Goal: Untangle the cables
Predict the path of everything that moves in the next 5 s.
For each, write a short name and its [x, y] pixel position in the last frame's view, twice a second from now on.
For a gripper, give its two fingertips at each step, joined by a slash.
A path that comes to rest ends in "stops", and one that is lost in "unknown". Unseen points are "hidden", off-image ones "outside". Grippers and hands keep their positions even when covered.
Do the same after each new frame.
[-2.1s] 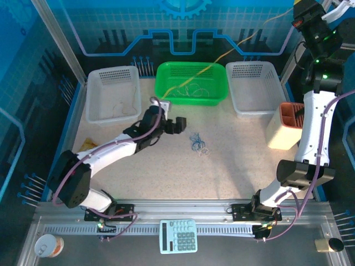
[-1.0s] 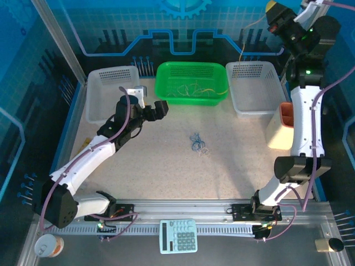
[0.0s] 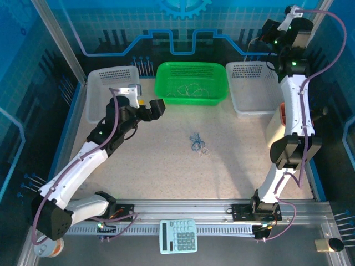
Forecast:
yellow cable: [247, 63] [226, 62] [204, 61] [184, 63] [163, 66] [142, 69] [143, 76] [143, 79] [136, 68] [130, 69] [126, 88]
robot's left gripper: [144, 101]/[162, 100] [140, 102]/[159, 101] [121, 96]/[139, 91] [98, 92]/[115, 82] [102, 89]/[118, 80] [119, 70]/[133, 69] [130, 50]/[138, 53] [139, 54]/[141, 55] [138, 48]/[138, 48] [109, 14]/[109, 14] [103, 36]/[103, 36]
robot's right gripper: [267, 22]/[267, 22] [263, 25]/[263, 25] [219, 20]/[219, 20] [165, 20]/[165, 20] [145, 38]/[145, 38] [146, 27]/[146, 27] [141, 35]/[141, 35] [137, 41]/[137, 41] [138, 41]/[143, 41] [179, 51]/[185, 53] [198, 98]/[209, 96]

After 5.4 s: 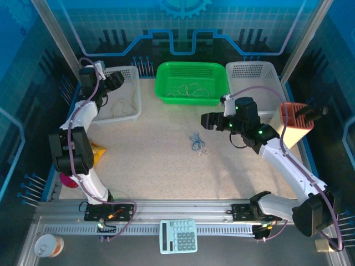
blue cable: [196, 140] [196, 140] [196, 140] [196, 140] [196, 140] [197, 140] [196, 130] [187, 118] [173, 106] [173, 103] [178, 104]
blue cable: [197, 145] [197, 145] [197, 145] [197, 145] [197, 145] [199, 144] [199, 133] [191, 125] [183, 123] [185, 129] [188, 135]
white cable: [202, 150] [202, 150] [202, 150] [202, 150] [202, 150] [203, 150] [203, 144] [199, 140] [195, 140] [195, 142] [196, 143]
robot's left gripper: [111, 79]/[121, 75] [102, 63]/[118, 57] [148, 99]/[162, 96] [182, 128]/[196, 132] [189, 132]/[198, 136] [193, 135]/[193, 135] [192, 123]/[192, 123] [180, 107]/[181, 107] [164, 95]/[165, 95] [158, 88]/[158, 88] [165, 95]/[165, 95]
robot's right gripper: [202, 117]/[215, 116] [202, 122]/[216, 121] [204, 131]/[217, 131] [213, 135]/[226, 136] [212, 141]/[225, 142] [203, 147]/[215, 148] [204, 147]/[210, 147] [207, 147]/[207, 147] [207, 148]/[207, 148] [207, 148]/[207, 148] [199, 128]/[208, 128]

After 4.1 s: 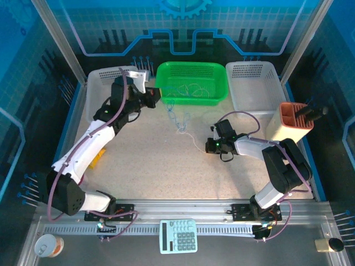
blue cable: [170, 103] [174, 102] [180, 105] [188, 114] [192, 118] [192, 116] [192, 120] [192, 122] [190, 120] [190, 114] [192, 115]
blue cable: [182, 122] [186, 130] [188, 135] stops
robot's left gripper: [160, 90]/[160, 90] [160, 90]/[160, 90] [166, 96]/[166, 96] [179, 104]/[179, 104] [185, 109]/[185, 109] [185, 109]/[185, 109] [184, 112]/[184, 112] stops
robot's right gripper: [207, 148]/[207, 148] [205, 148]/[208, 148] [199, 123]/[209, 123] [197, 108]/[208, 107] [188, 111]/[198, 109] [200, 107]/[201, 107] [206, 106]/[207, 106] [191, 114]/[200, 110] [190, 111]/[197, 109] [192, 106]/[200, 104] [190, 104]/[194, 103]

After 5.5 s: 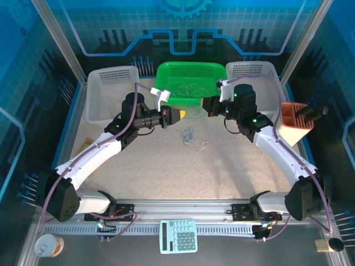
blue cable: [196, 112] [202, 110] [200, 109] [197, 110] [195, 110] [195, 112] [191, 113] [185, 113] [189, 116] [195, 109] [217, 98]
robot's left gripper: [184, 112]/[184, 112] [182, 113]/[188, 116] [190, 125]/[196, 129] [193, 119]/[198, 122] [196, 118]/[198, 119] [197, 121]/[197, 121] [192, 116]/[192, 116] [182, 117]/[182, 117] [188, 126]/[189, 127] [186, 126]/[189, 128] [170, 119]/[180, 124]
robot's right gripper: [202, 100]/[202, 100] [206, 97]/[206, 97] [205, 98]/[205, 98] [201, 101]/[201, 101] [199, 103]/[199, 103] [206, 99]/[208, 100] [212, 102]/[212, 102] [219, 95]/[219, 95] [204, 82]/[204, 82] [205, 77]/[205, 77] [232, 66]/[232, 66]

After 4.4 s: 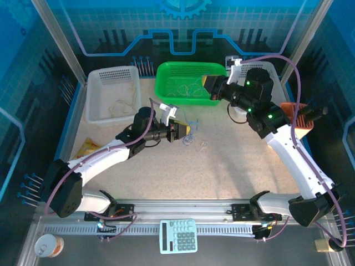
blue cable: [191, 111] [212, 100] [234, 89] [242, 94] [245, 100] [247, 103] stops
blue cable: [188, 135] [188, 135] [188, 135] [188, 135] [188, 135] [188, 135] [188, 135] [188, 135] [188, 135] [197, 136] [194, 135]
white cable: [196, 143] [196, 143] [196, 143] [196, 143] [196, 143] [196, 143] [196, 143] [196, 143] [196, 143] [202, 130] [200, 118]
robot's left gripper: [187, 126]/[190, 128] [172, 121]/[181, 125] [166, 118]/[180, 123] [166, 118]/[180, 122] [166, 117]/[179, 121] [165, 117]/[178, 120] [161, 124]/[176, 123] [162, 125]/[176, 124] [162, 125]/[176, 124] [162, 125]/[177, 124] [164, 122]/[178, 120]
robot's right gripper: [204, 77]/[204, 77] [227, 69]/[227, 69] [255, 62]/[255, 62] [256, 74]/[256, 74] [251, 81]/[261, 84] [236, 78]/[250, 83] [203, 126]/[216, 127] [202, 141]/[213, 142] [203, 146]/[208, 147] [207, 136]/[207, 136] [202, 113]/[202, 113]

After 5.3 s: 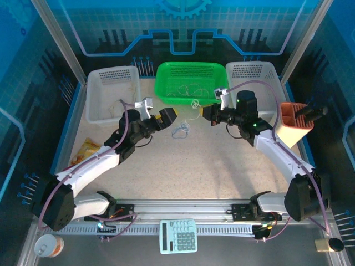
blue cable: [180, 132] [185, 133] [183, 134] [189, 135] [192, 138] [193, 141] [193, 144] [190, 137] [194, 136] [189, 129] [186, 124]
white cable: [192, 112] [190, 113] [190, 114] [191, 115] [191, 114] [190, 114] [189, 114] [200, 121] [200, 119] [194, 108] [191, 102]
robot's left gripper: [166, 116]/[177, 111] [178, 112]/[182, 107] [183, 109]/[185, 106] [185, 107]/[186, 104] [186, 107]/[187, 104] [187, 105]/[187, 105] [178, 96]/[178, 96] [166, 91]/[166, 91] [166, 96]/[168, 95] [172, 122]/[180, 121] [171, 126]/[182, 126]
robot's right gripper: [200, 109]/[200, 109] [196, 109]/[196, 109] [196, 111]/[196, 111] [196, 111]/[196, 111] [195, 112]/[195, 112] [195, 112]/[195, 112] [198, 118]/[198, 118] [208, 117]/[208, 117] [208, 115]/[208, 115] [202, 101]/[202, 101] [199, 96]/[199, 96]

